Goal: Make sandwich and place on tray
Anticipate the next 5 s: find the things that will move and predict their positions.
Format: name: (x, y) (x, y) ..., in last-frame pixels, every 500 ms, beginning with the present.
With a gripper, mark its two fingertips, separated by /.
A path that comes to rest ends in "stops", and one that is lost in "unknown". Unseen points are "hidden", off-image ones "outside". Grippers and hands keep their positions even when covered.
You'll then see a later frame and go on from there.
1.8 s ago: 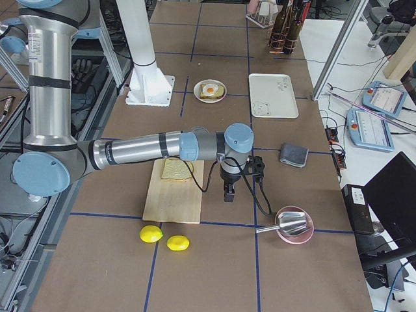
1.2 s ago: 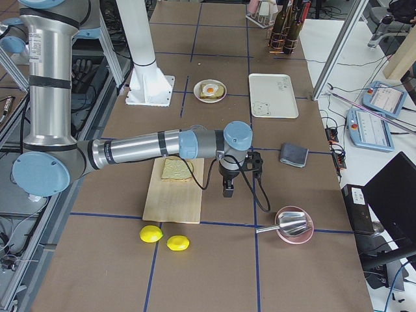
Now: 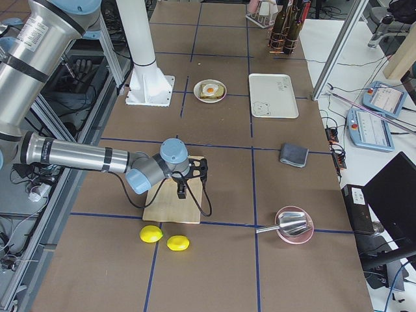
plain bread slice: (177, 169) (177, 169) (177, 169) (177, 169) (177, 169) (177, 169) (177, 169) (178, 165) (184, 151) (195, 131) (206, 112)
robot's right gripper: (186, 173)/(185, 193) (184, 171)/(183, 190) (182, 166)/(181, 184) (181, 168)/(180, 183) (180, 172)/(179, 183) (180, 174)/(179, 182) (179, 175)/(178, 182) (179, 176)/(179, 177) (182, 162)/(182, 164) (192, 152)/(192, 152) (210, 123)/(210, 124)

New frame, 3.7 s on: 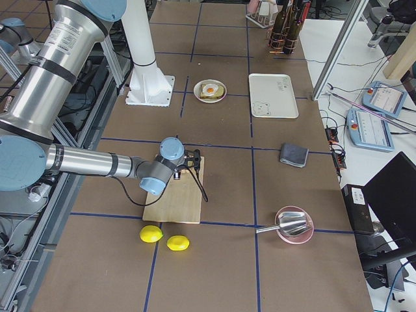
plain bread slice: (178, 162) (189, 142) (200, 123) (211, 103) (212, 89) stops
robot's left gripper: outside outside outside outside outside outside outside outside outside outside/(234, 2) (230, 22)/(227, 22)
robot's right gripper: (179, 170)/(179, 172) (186, 157)/(186, 158) (200, 141)/(200, 142) (214, 110)/(214, 111) (215, 92)/(215, 92) (213, 89)/(213, 90) (212, 90)/(212, 91) (213, 90)/(213, 90) (213, 91)/(213, 91) (214, 85)/(213, 95) (212, 83)/(210, 98)

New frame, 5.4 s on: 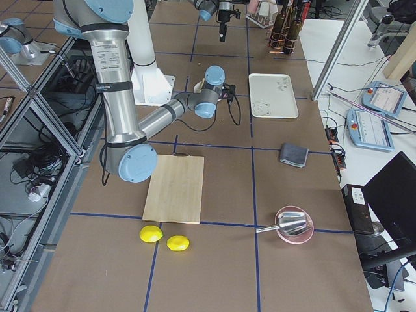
plain bread slice: (212, 88) (212, 88) (212, 88) (212, 88) (212, 88) (212, 88) (213, 88) (230, 87) (255, 85) (266, 85) (274, 85)
round white plate: (210, 91) (210, 91) (210, 91) (210, 91) (210, 91) (210, 91) (211, 91) (228, 91) (252, 91) (264, 91) (272, 91)
bread slice with fried egg: hidden hidden (211, 91) (211, 91) (211, 91) (211, 91) (212, 91) (229, 91) (253, 91) (264, 91) (271, 91)
robot's left gripper: (219, 45)/(218, 45) (214, 65)/(214, 67) (208, 74)/(209, 75) (207, 77)/(207, 78) (210, 80)/(210, 81) (209, 81)/(209, 82) (208, 81)/(209, 82) (216, 82)/(216, 82) (245, 83)/(245, 83) (259, 82)/(260, 82) (260, 83)/(260, 83)
robot's right gripper: (215, 95)/(211, 111) (217, 112)/(214, 129) (217, 117)/(213, 133) (216, 118)/(213, 135) (216, 119)/(213, 136) (216, 120)/(213, 136) (216, 120)/(212, 137) (215, 122)/(211, 138) (212, 125)/(208, 142) (210, 127)/(206, 144) (209, 128)/(206, 145)

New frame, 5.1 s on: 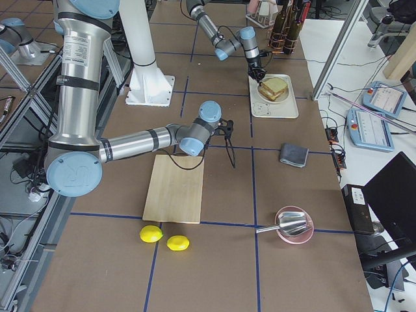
robot's left gripper: (260, 83)/(261, 83) (258, 82)/(262, 83) (252, 64)/(254, 65) (245, 33)/(245, 35) (245, 1)/(244, 4) outside outside outside outside stops
robot's right gripper: (209, 128)/(206, 145) (210, 128)/(206, 145) (215, 134)/(212, 151) (221, 158)/(220, 177) (224, 179)/(224, 200) (225, 189)/(227, 211) (217, 191)/(221, 213) (209, 196)/(213, 219) (209, 198)/(212, 221) (211, 192)/(213, 215) (212, 190)/(213, 213)

